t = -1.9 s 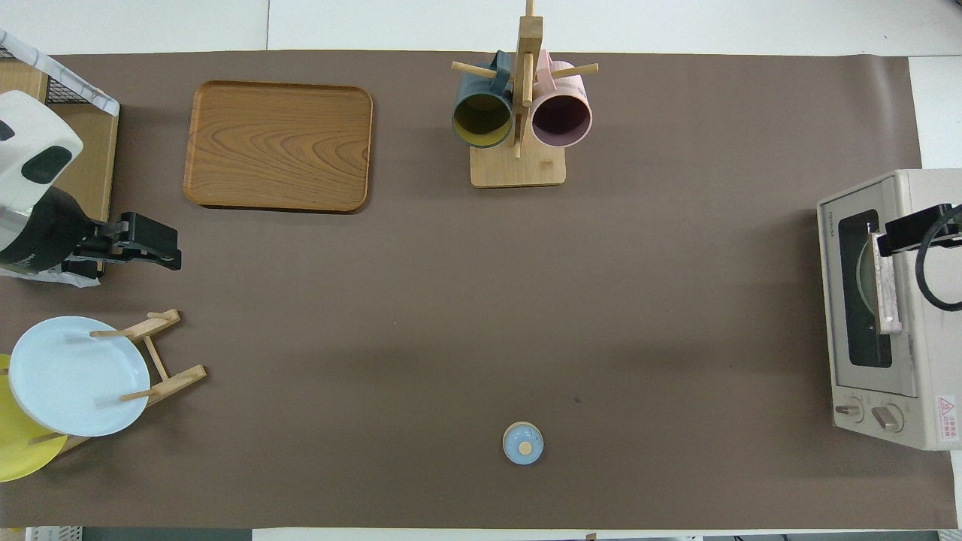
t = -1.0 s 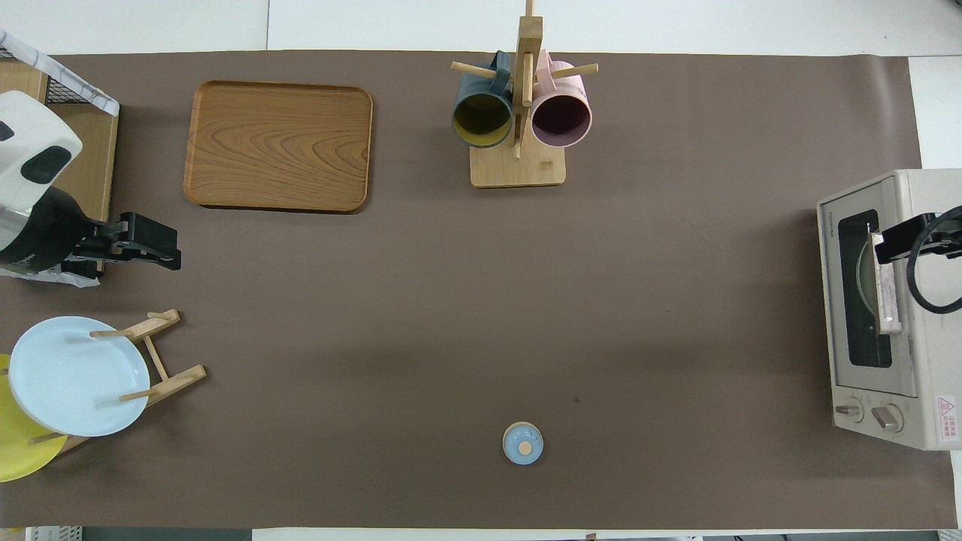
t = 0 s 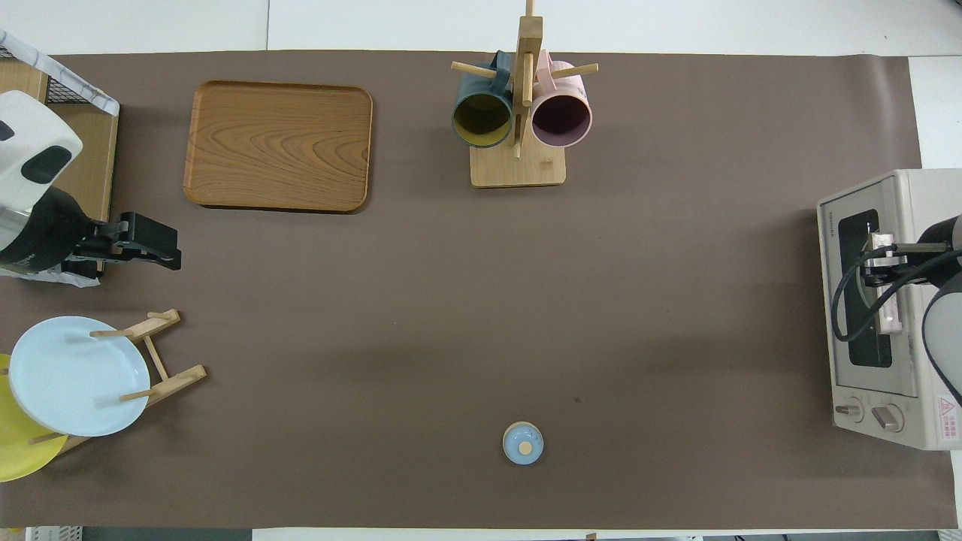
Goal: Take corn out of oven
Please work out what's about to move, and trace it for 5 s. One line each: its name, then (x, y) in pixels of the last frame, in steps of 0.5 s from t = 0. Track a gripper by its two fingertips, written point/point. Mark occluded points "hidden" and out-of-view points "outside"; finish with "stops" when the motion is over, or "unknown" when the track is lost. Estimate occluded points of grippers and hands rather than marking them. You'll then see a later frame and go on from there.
oven door with glass window: (864, 283) (864, 283) (860, 283) (844, 285) (827, 287) (804, 291) (786, 293) stops
light green plate: (905, 277) (905, 277) (905, 277) hidden hidden hidden hidden hidden (902, 276) (864, 274) (852, 274)
robot's right gripper: (873, 277)/(872, 277) (886, 295)/(885, 295) (892, 299)/(892, 299) (892, 299)/(891, 299) (840, 290)/(839, 290) (758, 280)/(757, 280) (733, 282)/(733, 282) (721, 284)/(721, 284) (715, 271)/(715, 271) (806, 279)/(789, 278) (800, 285)/(784, 286)

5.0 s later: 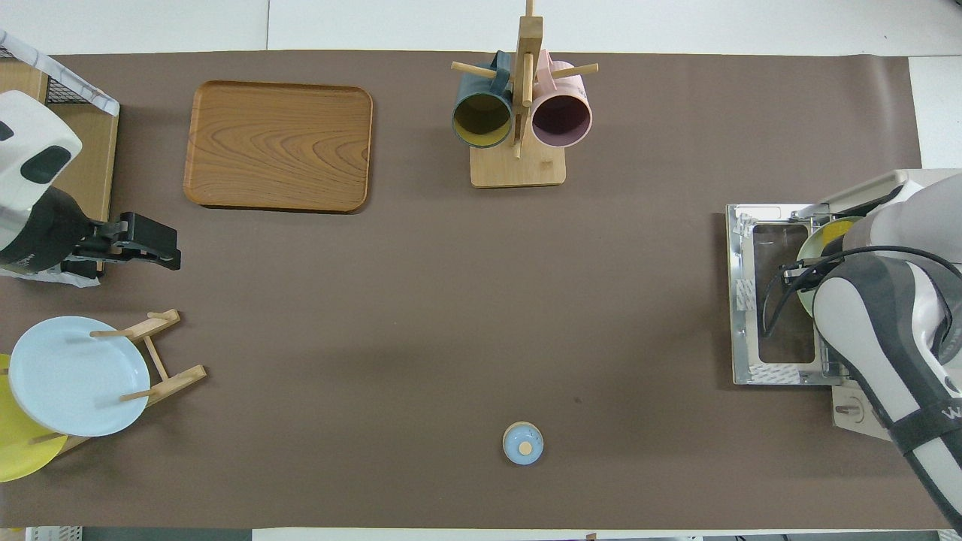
light green plate: (852, 274) (851, 274) (849, 272) hidden (523, 298) (510, 303) (501, 305) hidden (501, 305) stops
yellow corn cob: (839, 277) (839, 277) (834, 277) hidden (543, 305) (537, 308) hidden hidden (491, 307) stops
robot's left gripper: (167, 256)/(87, 266) (167, 256)/(87, 266) (167, 256)/(87, 266) (167, 255)/(87, 266) (167, 255)/(87, 266) (167, 255)/(87, 266) (167, 255)/(87, 266) (169, 256)/(89, 266) (213, 262)/(133, 265) (362, 288)/(293, 279) (436, 295)/(374, 282)
robot's right gripper: (801, 285)/(784, 286) (802, 288)/(786, 289) (796, 289)/(793, 290) (712, 277)/(711, 277) (526, 283)/(525, 283) (450, 300)/(449, 300) (454, 282)/(443, 279) (551, 265)/(550, 265) (685, 268)/(684, 268) (722, 286)/(722, 286) (723, 287)/(722, 287)

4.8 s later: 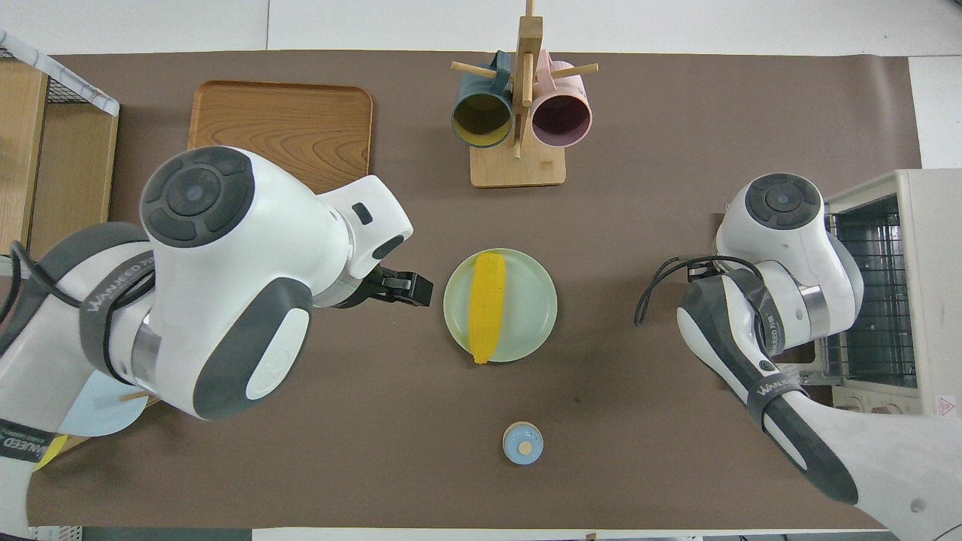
oven door with glass window: (779, 295) hidden hidden (864, 283) stops
yellow corn cob: (487, 307) (489, 307) (490, 307) (491, 307) (491, 307) (491, 306) (463, 282) (348, 197) (274, 144) (263, 132) (269, 132)
robot's left gripper: (412, 291)/(347, 280) (473, 304)/(413, 288) (514, 314)/(459, 298) (516, 305)/(463, 293) (514, 302)/(462, 292) (511, 305)/(467, 298) (494, 286)/(462, 284) (358, 189)/(325, 193) (282, 138)/(251, 141) (272, 124)/(241, 127) (283, 127)/(252, 129)
robot's right gripper: (722, 287)/(722, 287) (736, 286)/(735, 286) (827, 278)/(827, 278) (882, 277)/(882, 277) (892, 287)/(888, 287) (908, 273)/(855, 278) (919, 270)/(842, 277) (915, 267)/(838, 274) (926, 261)/(847, 267) (956, 258)/(871, 262) (951, 258)/(867, 260)

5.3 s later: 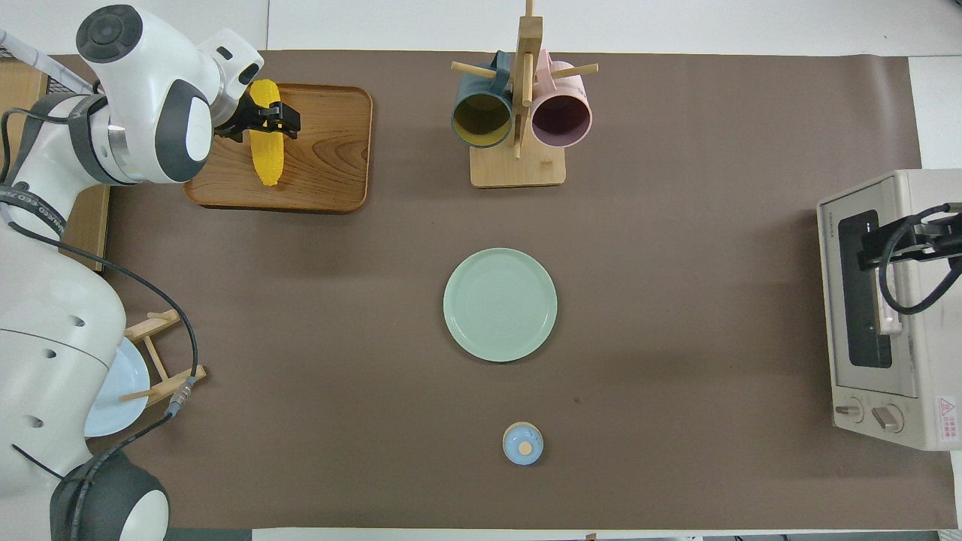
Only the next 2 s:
robot's left gripper: (287, 126)/(236, 130) (242, 125)/(182, 131) (190, 177)/(116, 190) (182, 264)/(105, 277) (182, 251)/(103, 262)

